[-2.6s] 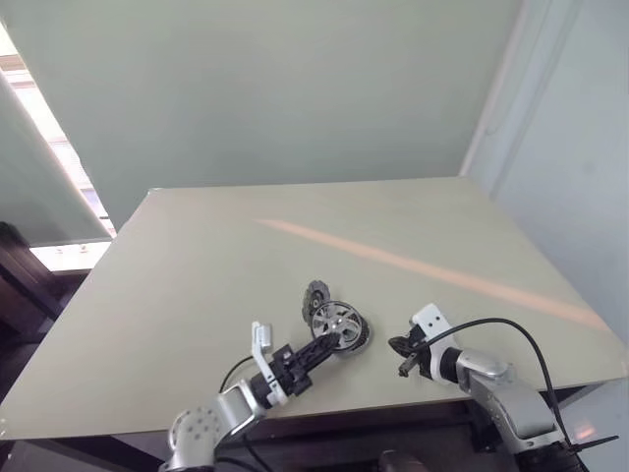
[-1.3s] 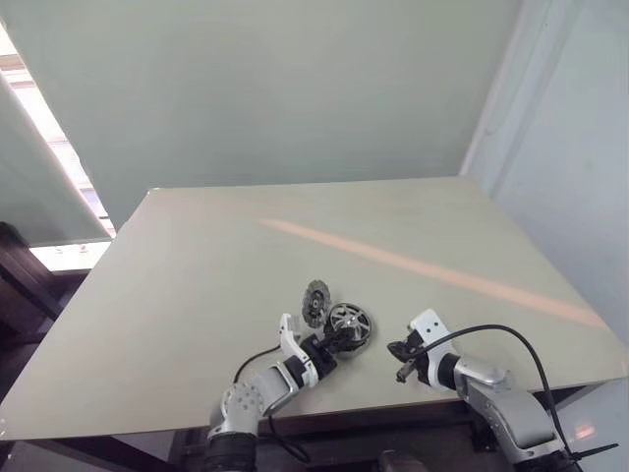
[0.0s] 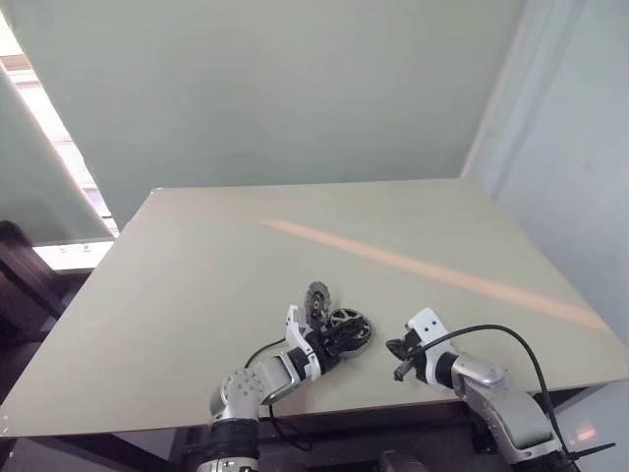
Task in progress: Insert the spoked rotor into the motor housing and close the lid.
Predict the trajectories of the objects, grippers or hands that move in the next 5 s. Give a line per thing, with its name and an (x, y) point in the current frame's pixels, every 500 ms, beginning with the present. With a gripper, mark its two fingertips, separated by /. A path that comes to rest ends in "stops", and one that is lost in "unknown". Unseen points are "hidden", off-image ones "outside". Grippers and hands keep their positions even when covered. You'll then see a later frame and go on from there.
round gray lid: (316, 304) (316, 304) (316, 304) (316, 304) (316, 304) (316, 304) (316, 304) (315, 303) (314, 303) (331, 295) (328, 296)
left gripper: (363, 320)/(365, 336) (336, 319)/(346, 335) (306, 320)/(324, 333) (275, 321)/(303, 331) (277, 326)/(304, 339) (277, 333)/(304, 348) (283, 337)/(308, 353) (287, 339)/(313, 357) stops
right gripper: (385, 343)/(391, 341) (376, 336)/(381, 334) (365, 327)/(371, 325) (355, 319)/(360, 316) (358, 341)/(367, 324) (362, 360)/(373, 325) (367, 370)/(372, 325) (368, 370)/(372, 323) (370, 370)/(371, 322) (370, 364)/(371, 314) (360, 361)/(365, 317)

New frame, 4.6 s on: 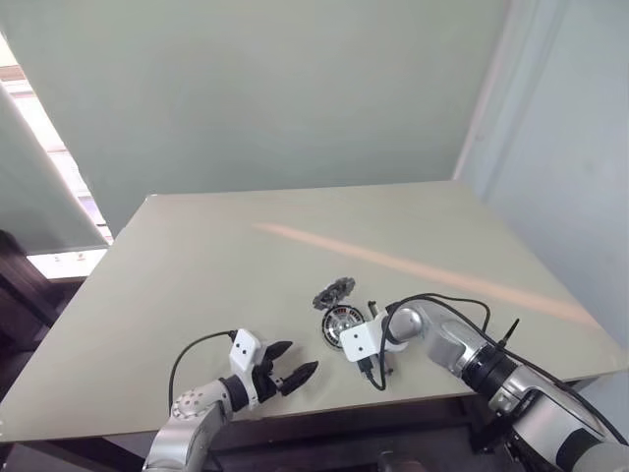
spoked metal rotor: (344, 325) (336, 333) (317, 345) (314, 342) (314, 343) (314, 343) (315, 342) (316, 342) (316, 342) (317, 340) (319, 338)
round motor housing: (345, 328) (337, 335) (318, 347) stops
round gray lid: (334, 293) (327, 297) (324, 299) (328, 300) (327, 301) (327, 302) (328, 303) (328, 303) (328, 304) (332, 305) (340, 311)
left gripper: (293, 342)/(318, 362) (283, 343)/(309, 363) (259, 352)/(285, 373) (260, 354)/(286, 375) (263, 354)/(289, 376) (265, 355)/(291, 377) (266, 357)/(292, 380) (268, 359)/(293, 382) (269, 360)/(294, 384) stops
right gripper: (370, 363)/(371, 313) (351, 362)/(358, 319) (313, 366)/(328, 330) (302, 357)/(326, 329) (314, 363)/(332, 333) (326, 369)/(337, 336) (329, 372)/(338, 337) (328, 376)/(337, 339) (327, 377)/(336, 338) (324, 375)/(335, 334) (314, 374)/(327, 334)

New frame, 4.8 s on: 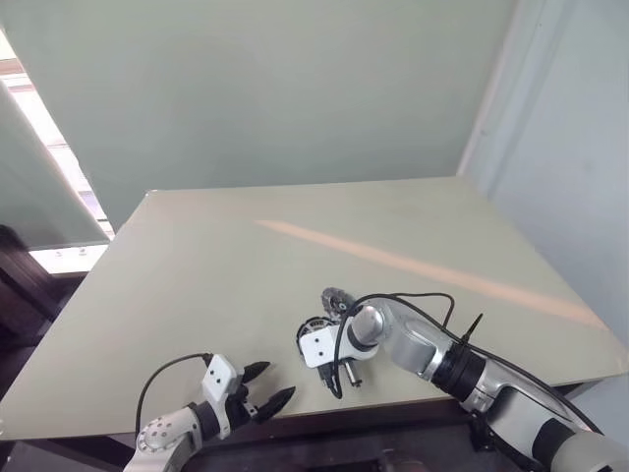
spoked metal rotor: (319, 338) hidden hidden hidden hidden (302, 355) hidden hidden hidden hidden hidden
round motor housing: (319, 341) (311, 354) (309, 354) (308, 355) (306, 356) stops
round gray lid: (339, 306) (341, 319) (336, 324) (331, 326) (322, 331) (313, 335) (304, 347) (304, 349) (305, 349) (303, 352) (303, 355)
left gripper: (270, 363)/(296, 386) (269, 365)/(295, 388) (269, 366)/(294, 390) (267, 366)/(288, 388) (263, 367)/(273, 383) (258, 368)/(259, 377) stops
right gripper: (322, 375)/(334, 332) (301, 373)/(317, 336) (291, 367)/(316, 336) (289, 358)/(319, 331) (300, 351)/(325, 327) (310, 343)/(332, 324) (301, 347)/(319, 329) (304, 352)/(316, 325) (300, 355)/(309, 324) (299, 361)/(307, 330) (298, 366)/(306, 334)

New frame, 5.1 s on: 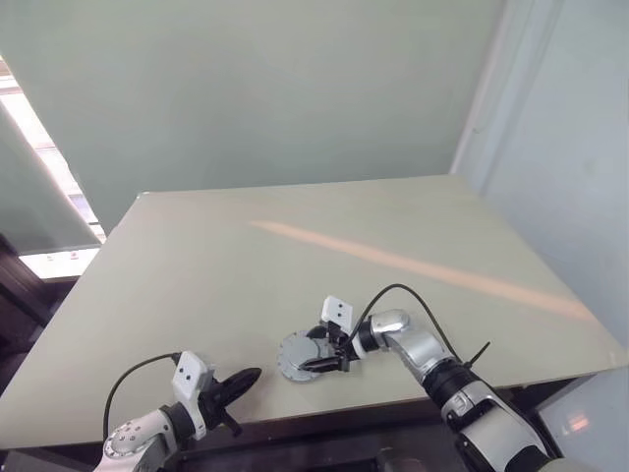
right gripper: (298, 367)/(306, 334) (299, 357)/(305, 336) (301, 352)/(306, 336) (301, 366)/(307, 329) (295, 369)/(305, 331) (297, 372)/(307, 335) (294, 368)/(307, 334) (292, 365)/(307, 333) (294, 365)/(308, 332) stops

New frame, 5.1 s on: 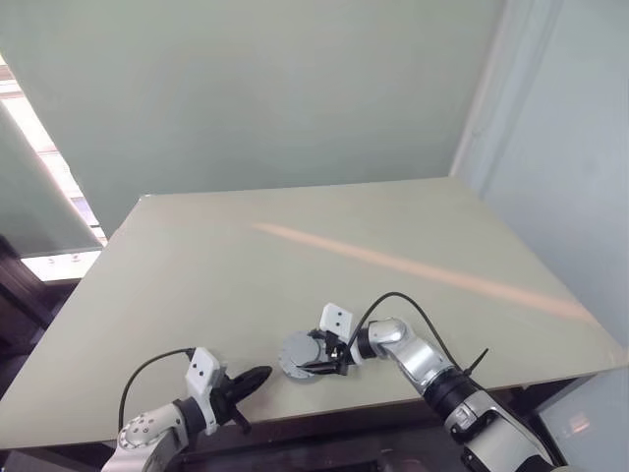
left gripper: (272, 367)/(268, 373) (275, 364)/(271, 369) (282, 360)/(278, 366) (290, 355)/(286, 361) (292, 353)/(288, 359) (295, 353)/(291, 359) (293, 354)/(289, 360) (292, 354)/(288, 360) (288, 355)/(283, 360) (288, 359)/(273, 347) (254, 339)/(249, 350)
right gripper: (297, 368)/(308, 334) (296, 368)/(307, 334) (297, 368)/(308, 334) (300, 369)/(312, 334) (308, 357)/(324, 334) (325, 341)/(340, 345) (323, 338)/(339, 355) (313, 338)/(329, 356) (321, 340)/(327, 348) stops

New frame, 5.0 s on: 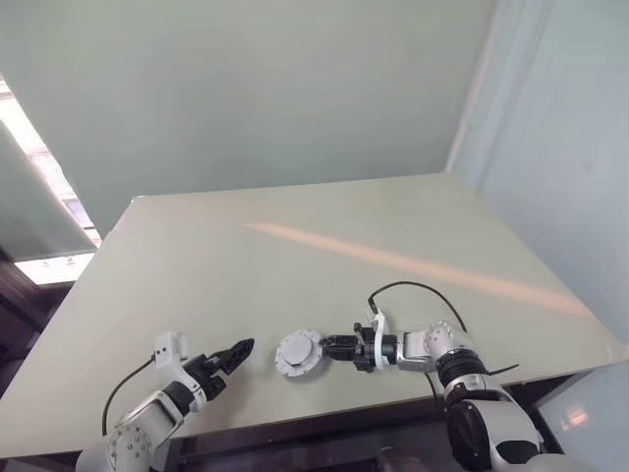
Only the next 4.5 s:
round motor housing: (302, 357) (290, 346) (282, 334) (281, 333) (281, 334) (269, 330) (238, 320) (213, 314) (214, 320) (215, 324)
round gray lid: (300, 353) (289, 340) (281, 329) (280, 328) (281, 329) (269, 326) (238, 316) (212, 311) (213, 317) (214, 322)
left gripper: (254, 339)/(249, 350) (259, 329)/(255, 342) (275, 318)/(269, 336) (284, 315)/(277, 333) (281, 315)/(276, 332) (267, 311)/(263, 327) (235, 302)/(233, 318) (211, 296)/(209, 311) (218, 298)/(215, 313) (219, 305)/(214, 320)
right gripper: (318, 342)/(323, 351) (309, 332)/(313, 342) (304, 322)/(307, 332) (303, 321)/(306, 331) (303, 322)/(306, 332) (302, 324)/(308, 328) (301, 327)/(317, 317) (300, 336)/(320, 312) (298, 343)/(319, 316) (298, 347)/(317, 318)

